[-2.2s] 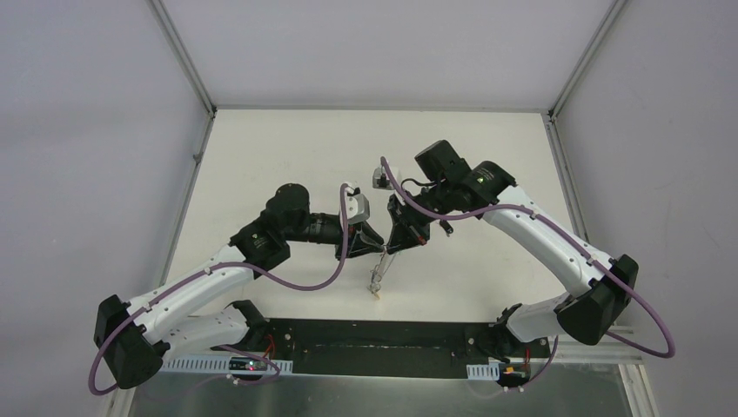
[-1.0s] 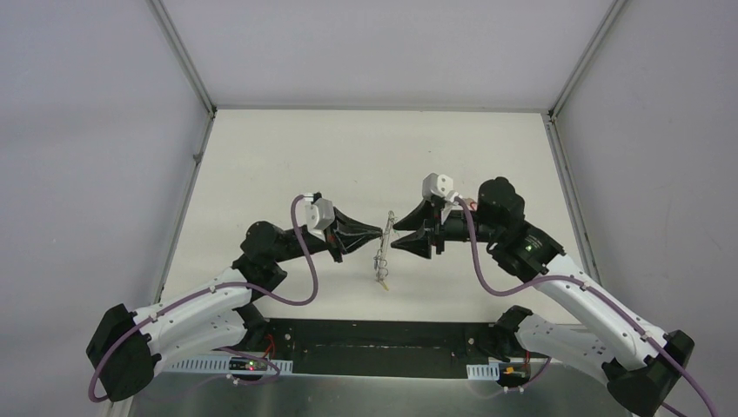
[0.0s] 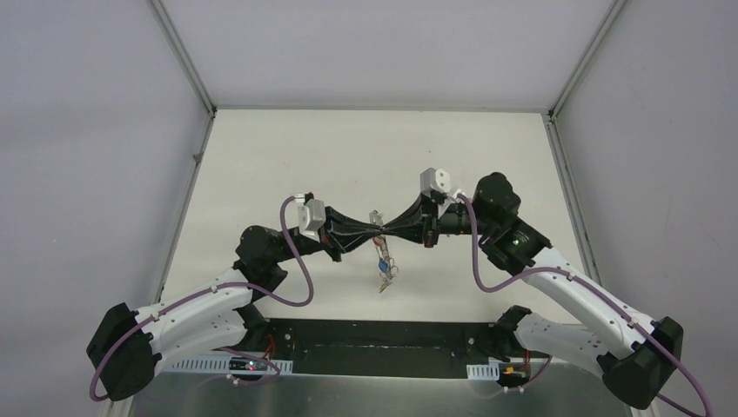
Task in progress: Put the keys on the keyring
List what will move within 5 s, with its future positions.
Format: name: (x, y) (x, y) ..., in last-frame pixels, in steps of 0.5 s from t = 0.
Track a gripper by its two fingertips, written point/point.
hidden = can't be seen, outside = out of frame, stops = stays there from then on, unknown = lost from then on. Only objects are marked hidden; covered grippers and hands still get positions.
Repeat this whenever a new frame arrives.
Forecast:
large metal keyring with tagged keys: (382, 247) (383, 250) (387, 258) (393, 264) (395, 265) (395, 263) (394, 255) (393, 252) (392, 253) stops
robot's left gripper: (380, 228)/(380, 228) (375, 219)/(378, 234) (377, 222)/(381, 237) (394, 239)/(395, 248) (399, 249)/(399, 249) (399, 248)/(399, 248) (390, 243)/(390, 243) (390, 237)/(390, 237) (390, 239)/(390, 239) stops
robot's right gripper: (381, 229)/(381, 229) (382, 231)/(382, 231) (390, 236)/(390, 236) (394, 248)/(394, 248) (395, 249)/(395, 249) (394, 251)/(395, 247) (398, 247)/(400, 230) (394, 242)/(394, 234) (390, 239)/(390, 234) (389, 239)/(389, 239) (391, 243)/(391, 243)

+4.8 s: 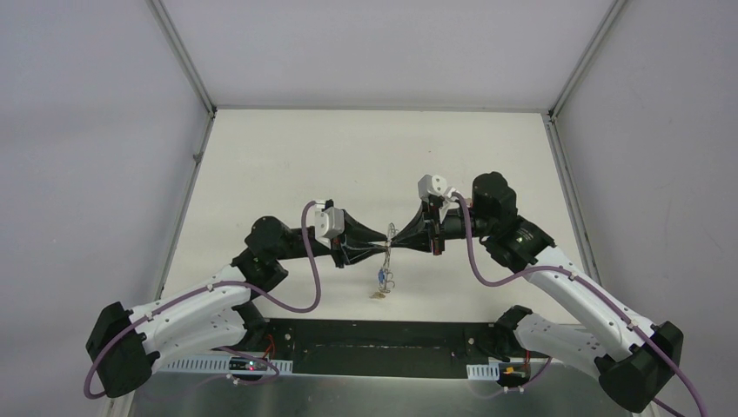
robot's left gripper: (387, 237)/(387, 243) (389, 239)/(390, 243) (391, 239)/(391, 240) (391, 239)/(391, 240) (392, 239)/(392, 239) (382, 238)/(382, 238) (380, 237)/(380, 237) (381, 234)/(381, 234) (379, 233)/(380, 238) (381, 218)/(383, 230) (393, 235)/(394, 242)
robot's right gripper: (390, 242)/(390, 242) (390, 241)/(390, 241) (390, 241)/(390, 241) (391, 241)/(391, 241) (391, 241)/(391, 240) (399, 246)/(404, 204) (395, 235)/(395, 226) (384, 237)/(383, 229) (380, 235)/(380, 235) (389, 238)/(389, 238) (392, 241)/(392, 241)

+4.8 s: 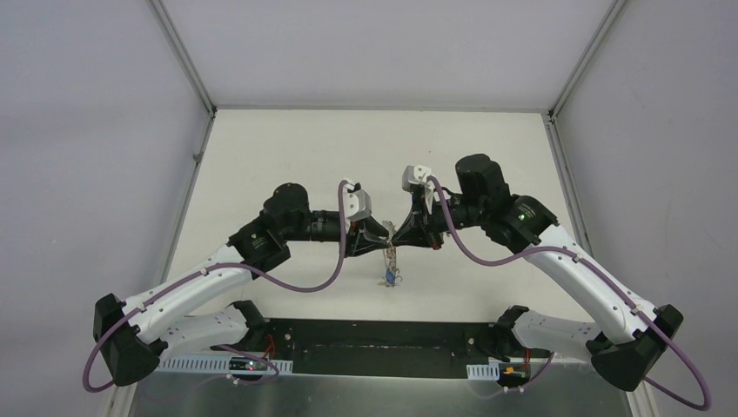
large metal keyring with tagged keys: (391, 253) (392, 253) (390, 252) (385, 250) (387, 249) (386, 250) (388, 251) (395, 238) (422, 200) (460, 172) (466, 173)
robot's left gripper: (391, 232)/(392, 239) (397, 239)/(397, 240) (394, 239)/(394, 239) (387, 234)/(387, 234) (386, 231)/(386, 231) (387, 233)/(387, 233) (371, 222)/(375, 246) (341, 219)/(356, 252) (340, 246)/(365, 255) (384, 236)/(408, 239) (426, 220)/(436, 220)
robot's right gripper: (392, 241)/(392, 241) (392, 240)/(392, 240) (390, 245)/(391, 229) (397, 243)/(399, 228) (391, 238)/(391, 229) (387, 234)/(387, 234) (389, 237)/(389, 237) (396, 221)/(396, 221) (428, 175)/(428, 175) (474, 142)/(474, 142) (487, 145)/(487, 145)

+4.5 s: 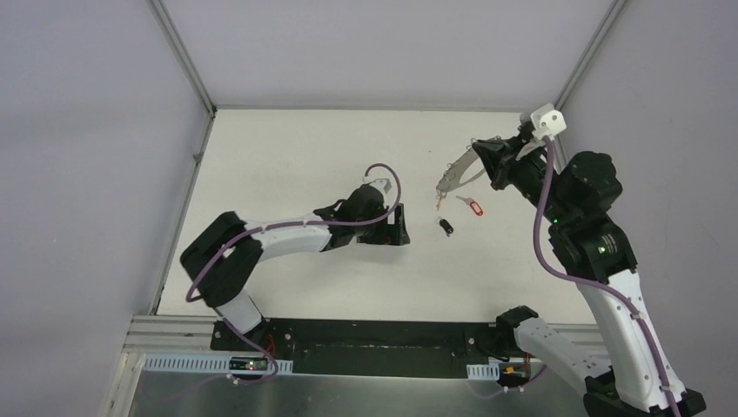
large metal keyring with tagged keys: (462, 170) (466, 173) (470, 176) (473, 180) (469, 186) (455, 200) (441, 223) (431, 243) (427, 256) (424, 267) (421, 276)
key with black tag: (445, 226) (445, 226) (445, 226) (446, 226) (426, 219) (378, 205) (338, 231) (346, 240) (364, 250) (383, 259) (394, 268)
robot's left gripper: (388, 235)/(410, 239) (427, 219)/(437, 219) (439, 214)/(444, 214) (441, 219)/(442, 219) (432, 216)/(432, 216) (385, 175)/(385, 175) (333, 214)/(333, 214) (344, 226)/(344, 226) (380, 239)/(380, 239) (393, 243)/(393, 243) (398, 258)/(398, 258)
robot's right gripper: (476, 141)/(476, 141) (487, 146)/(487, 146) (484, 149)/(484, 149) (483, 150)/(483, 150) (479, 154)/(479, 154) (467, 171)/(467, 171) (446, 199)/(446, 199) (434, 222)/(434, 222) (427, 240)/(427, 240) (427, 259)/(427, 259) (427, 267)/(427, 267)

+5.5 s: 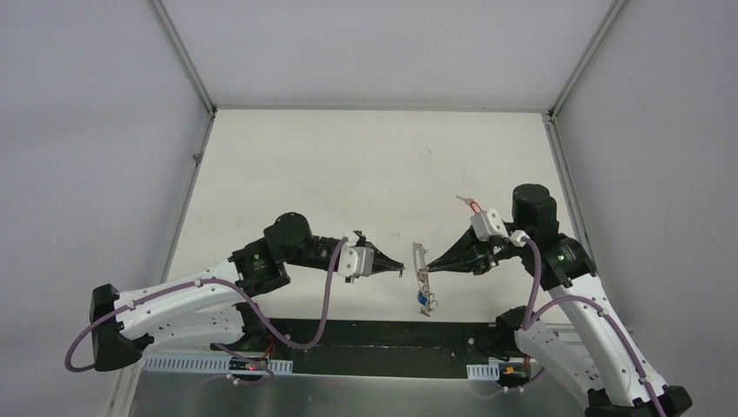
large metal keyring with tagged keys: (422, 276) (416, 273) (417, 274) (417, 275) (417, 275) (416, 273) (415, 270) (416, 268) (413, 259) (411, 253) (410, 254)
key with black tag: (401, 272) (408, 268) (411, 270) (414, 271) (414, 273) (412, 269) (414, 265) (414, 265) (410, 259) stops
robot's left gripper: (405, 264)/(405, 264) (413, 254)/(413, 254) (417, 255)/(417, 255) (419, 261)/(419, 261) (418, 263)/(418, 263) (417, 254)/(415, 267) (392, 215)/(405, 259) (375, 209)/(399, 232) (372, 229)/(387, 241) (391, 225)/(396, 244) (404, 232)/(406, 245)
robot's right gripper: (428, 267)/(428, 267) (424, 262)/(424, 262) (423, 262)/(423, 262) (423, 262)/(423, 262) (422, 261)/(422, 261) (421, 258)/(421, 258) (421, 255)/(421, 255) (420, 256)/(420, 256) (417, 249)/(417, 249) (415, 236)/(415, 236) (415, 236)/(415, 236)

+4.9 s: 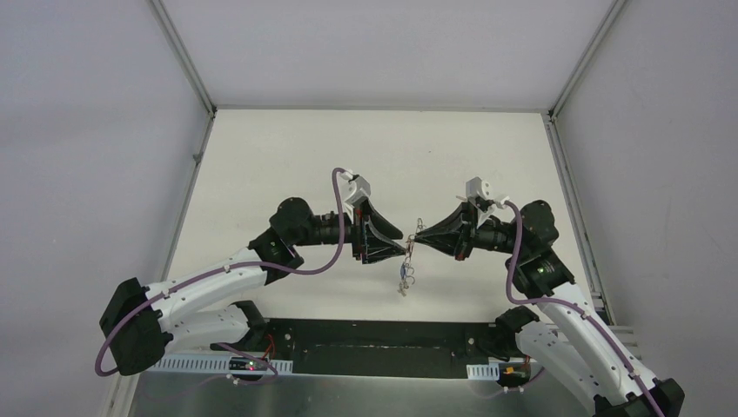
large metal keyring with tagged keys: (411, 253) (409, 254) (408, 255) (402, 254) (385, 247) (379, 254) (381, 257) (382, 252) (381, 256) (382, 253) (383, 260)
key with black tag: (408, 256) (406, 255) (405, 255) (398, 251) (380, 241) (376, 245) (379, 249) stops
robot's left gripper: (404, 232)/(406, 246) (411, 228)/(412, 236) (414, 234)/(414, 234) (407, 234)/(407, 234) (386, 225)/(386, 225) (390, 233)/(390, 233) (389, 237)/(389, 237) stops
robot's right gripper: (415, 236)/(415, 236) (415, 235)/(415, 235) (415, 235)/(415, 235) (415, 244)/(417, 224) (411, 233)/(412, 220) (391, 234)/(391, 227) (385, 241)/(384, 237) (383, 244)/(383, 239) (383, 245)/(383, 245) stops

